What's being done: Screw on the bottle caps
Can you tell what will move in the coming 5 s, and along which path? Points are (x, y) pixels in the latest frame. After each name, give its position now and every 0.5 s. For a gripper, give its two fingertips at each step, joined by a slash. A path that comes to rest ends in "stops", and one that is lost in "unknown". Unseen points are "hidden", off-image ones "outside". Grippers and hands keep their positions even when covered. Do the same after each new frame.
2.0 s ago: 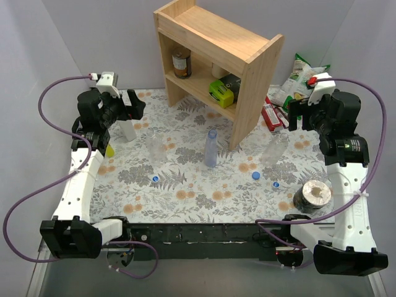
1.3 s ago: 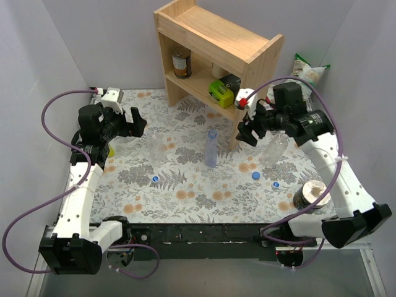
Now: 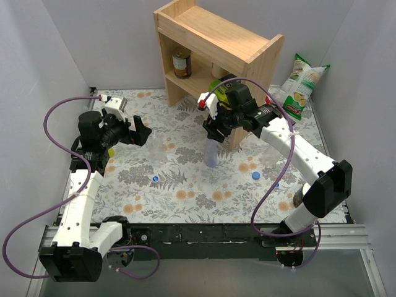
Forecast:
blue-tinted plastic bottle: (211, 149) (212, 151) (208, 141) (206, 138) (205, 137) (198, 143) (194, 145) stops
robot's left gripper: (131, 123)/(151, 129) (134, 122)/(154, 129) (171, 125)/(184, 141) (197, 140)/(204, 159) (205, 146)/(209, 161) (203, 154)/(205, 158) (193, 156)/(195, 161) stops
robot's right gripper: (208, 137)/(213, 124) (210, 137)/(212, 131) (209, 127)/(211, 121) (207, 128)/(209, 121) (205, 126)/(207, 119) (211, 130)/(219, 112) (247, 170)/(251, 151) (257, 173)/(257, 158) (258, 180)/(256, 165) (257, 179)/(255, 167) (256, 179)/(254, 170)

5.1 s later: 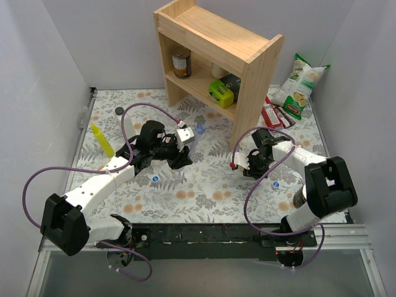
blue-tinted plastic bottle: (192, 144) (192, 160) (191, 175) (190, 178) (190, 180) (189, 183) (190, 183) (190, 179) (186, 171) (186, 169) (189, 177)
solid blue bottle cap: hidden hidden (206, 158) (199, 173) (199, 174) hidden hidden hidden (197, 163) (196, 160) (201, 170)
robot's left gripper: (190, 157)/(192, 162) (191, 171)/(193, 176) (194, 182)/(194, 187) (193, 183)/(194, 189) (193, 186)/(193, 192) (193, 188)/(193, 194) (193, 188)/(193, 194) (193, 183)/(194, 189) (185, 176)/(187, 181) (186, 173)/(188, 178) (191, 189)/(192, 194)
robot's right gripper: (255, 178)/(254, 171) (232, 158)/(231, 150) (208, 160)/(206, 152) (205, 177)/(201, 169) (206, 173)/(203, 165) (203, 179)/(199, 170) (204, 179)/(200, 170) (202, 174)/(201, 165) (198, 166)/(201, 159) (194, 161)/(202, 148) (213, 172)/(211, 154)

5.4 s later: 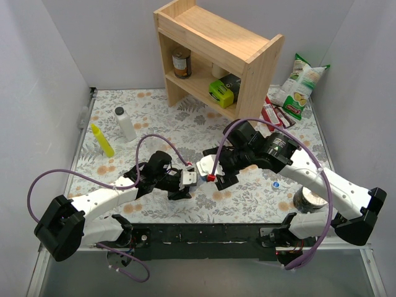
blue-tinted plastic bottle: (191, 183) (191, 183) (191, 182) (191, 175) (191, 169) (192, 170) (192, 170) (192, 169) (192, 162) (191, 161) (190, 172)
solid blue bottle cap: (205, 178) hidden hidden hidden (206, 161) (210, 163) (209, 164) (209, 164) (207, 153) (207, 151) (207, 167)
robot's left gripper: (192, 192)/(192, 197) (192, 191)/(192, 197) (191, 192)/(191, 197) (186, 181)/(188, 187) (187, 175)/(189, 180) (191, 177)/(191, 183) (193, 176)/(193, 182) (193, 177)/(193, 183) (185, 162)/(187, 168) (188, 165)/(189, 171) (189, 176)/(190, 182)
robot's right gripper: (215, 182)/(207, 163) (211, 183)/(205, 171) (210, 180)/(206, 172) (208, 167)/(207, 161) (204, 158)/(206, 151) (225, 165)/(223, 151) (215, 172)/(211, 158) (212, 168)/(210, 159) (207, 155)/(209, 148) (219, 162)/(219, 139) (217, 173)/(211, 153)

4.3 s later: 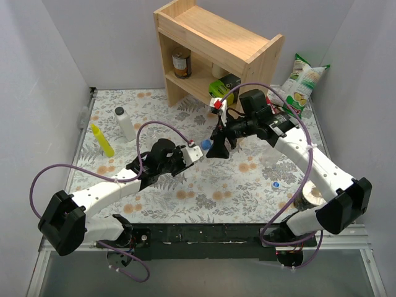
blue-tinted plastic bottle: (191, 155) (191, 171) (190, 173) (190, 174) (190, 169) (192, 165) (193, 166) (194, 164) (200, 157) (215, 145) (217, 143)
solid blue bottle cap: (206, 144) (208, 164) (206, 169) hidden hidden (204, 155) (203, 155) (203, 152) (202, 149) hidden hidden
robot's left gripper: (185, 159)/(187, 164) (189, 174)/(190, 180) (190, 177)/(190, 183) (190, 177)/(190, 183) (186, 173)/(187, 178) (191, 171)/(193, 177) (193, 174)/(195, 180) (194, 175)/(195, 180) (185, 161)/(196, 180) (180, 169)/(191, 188) (182, 172)/(192, 191)
robot's right gripper: (206, 155)/(210, 139) (222, 173)/(216, 151) (211, 178)/(204, 164) (208, 174)/(204, 167) (202, 164)/(202, 157) (203, 161)/(204, 144) (200, 161)/(200, 147) (199, 159)/(199, 150) (201, 144)/(201, 136) (213, 136)/(213, 129) (214, 133)/(215, 126)

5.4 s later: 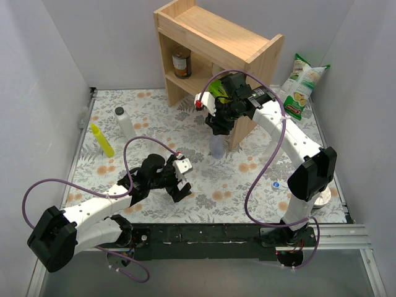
clear plastic bottle: (275, 150) (275, 150) (275, 150) (275, 150) (275, 150) (275, 150) (275, 150) (275, 150) (264, 161) (245, 171) (242, 171)
robot's left gripper: (182, 173)/(191, 192) (183, 174)/(192, 193) (183, 174)/(192, 193) (183, 174)/(192, 193) (187, 172)/(195, 192) (189, 172)/(197, 191) (188, 173)/(196, 193) (189, 174)/(196, 193) (195, 172)/(201, 193) (227, 168)/(231, 190) (232, 168)/(236, 190)
robot's right gripper: (215, 134)/(216, 124) (214, 134)/(217, 120) (217, 130)/(220, 116) (210, 126)/(215, 107) (258, 131)/(269, 116) (274, 139)/(288, 129) (275, 140)/(286, 132) (276, 142)/(284, 136) (269, 147)/(274, 142) (247, 158)/(249, 152) (247, 152)/(251, 147)

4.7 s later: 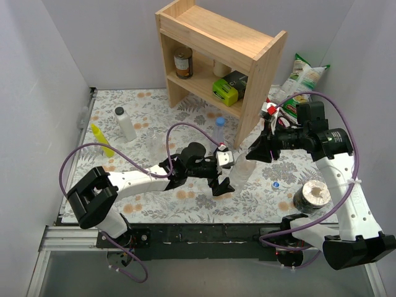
clear plastic bottle: (243, 171) (242, 170) (242, 166) (238, 163) (221, 157) (219, 158) (217, 160) (217, 158) (216, 159) (210, 173) (209, 178)
blue and white bottle cap: (275, 185) (275, 185) (275, 185) (275, 185) (275, 185) hidden hidden hidden hidden (242, 157) (224, 165)
robot's left gripper: (231, 168)/(235, 190) (233, 167)/(239, 189) (234, 166)/(242, 184) (235, 169)/(239, 182) (216, 164)/(219, 177) (211, 167)/(214, 179) (211, 168)/(215, 179) (211, 166)/(215, 178) (211, 167)/(214, 179) (210, 178)/(211, 191) (212, 181)/(213, 194)
robot's right gripper: (246, 156)/(248, 149) (247, 151)/(251, 147) (248, 148)/(253, 145) (249, 145)/(257, 137) (262, 168)/(266, 158) (274, 190)/(274, 178) (274, 187)/(275, 176) (275, 187)/(275, 179) (274, 187)/(275, 181) (244, 158)/(243, 150) (223, 168)/(220, 160)

